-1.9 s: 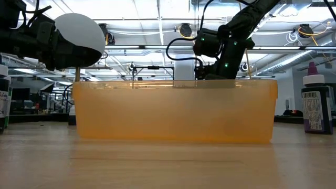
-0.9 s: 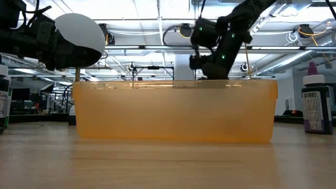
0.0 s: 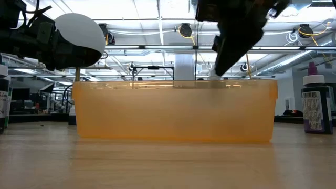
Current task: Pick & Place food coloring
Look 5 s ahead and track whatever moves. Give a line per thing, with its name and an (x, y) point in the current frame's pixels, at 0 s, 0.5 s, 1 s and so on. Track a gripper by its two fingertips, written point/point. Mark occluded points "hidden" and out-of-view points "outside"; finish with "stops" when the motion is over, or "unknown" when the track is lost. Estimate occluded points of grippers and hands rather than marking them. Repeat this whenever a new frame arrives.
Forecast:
dark green food coloring bottle: (214, 81) (240, 107) (240, 112) (239, 117) (238, 123) stops
robot's left gripper: (86, 62)/(88, 52) (86, 62)/(88, 52) (86, 62)/(88, 52) (86, 62)/(88, 52) (86, 62)/(88, 52) (86, 62)/(88, 52) (86, 62)/(88, 52) (87, 54)/(89, 41) (86, 57)/(89, 43) (85, 61)/(91, 44) (77, 88)/(87, 81)
robot's right gripper: (216, 71)/(215, 72) (236, 93)/(234, 93) (235, 104)/(231, 105) (232, 58)/(226, 63) (243, 39)/(240, 42) (248, 55)/(247, 58) (252, 60)/(252, 62) (253, 63)/(252, 64) stops

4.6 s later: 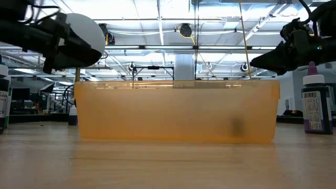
dark blue food coloring bottle: (73, 114) (73, 114) (73, 114) (73, 114) (73, 114) (76, 114) (117, 68) (150, 65) hidden hidden hidden
robot's left gripper: (87, 65)/(94, 49) (76, 92)/(86, 87) (68, 111)/(79, 112) (69, 115)/(81, 117) (72, 115)/(80, 116) (76, 116)/(78, 116) (118, 70)/(119, 67) (164, 74)/(164, 73) (162, 113)/(162, 113) (158, 115)/(158, 115) (165, 78)/(166, 78)

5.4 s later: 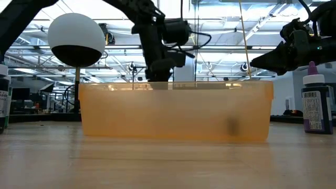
robot's left gripper: (164, 100)/(166, 100) (167, 106)/(168, 106) (168, 107)/(171, 108) (170, 108)/(173, 109) (171, 112)/(173, 113) (171, 112)/(172, 113) (173, 110)/(174, 111) (158, 87)/(158, 87) (134, 80)/(134, 80) (141, 96)/(140, 95) (133, 105)/(133, 104)

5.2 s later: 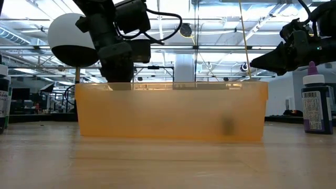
robot's left gripper: (134, 104)/(135, 104) (135, 105)/(135, 103) (132, 74)/(133, 72) (102, 79)/(106, 78) (102, 100)/(108, 102) (103, 108)/(109, 111) (97, 118)/(104, 120) (95, 118)/(101, 120) (97, 110)/(103, 111) (96, 110)/(102, 112) (94, 110)/(100, 112)

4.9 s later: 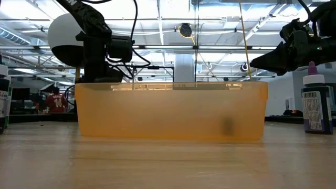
robot's left gripper: (94, 110)/(100, 112) (92, 112)/(98, 114) (94, 113)/(100, 115) (95, 114)/(99, 115) (99, 107)/(101, 107) (123, 74)/(124, 73) (127, 90)/(128, 89) (124, 115)/(125, 115) (127, 106)/(131, 104) (118, 81)/(123, 80) (115, 89)/(121, 90)

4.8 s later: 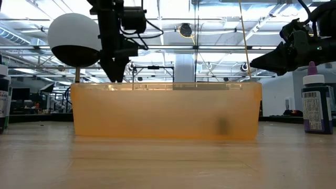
robot's left gripper: (116, 83)/(122, 84) (119, 98)/(125, 99) (113, 111)/(118, 113) (113, 111)/(117, 113) (113, 113)/(118, 115) (114, 113)/(116, 114) (116, 104)/(117, 105) (123, 77)/(124, 76) (124, 86)/(125, 85) (120, 116)/(121, 116) (119, 106)/(122, 103)

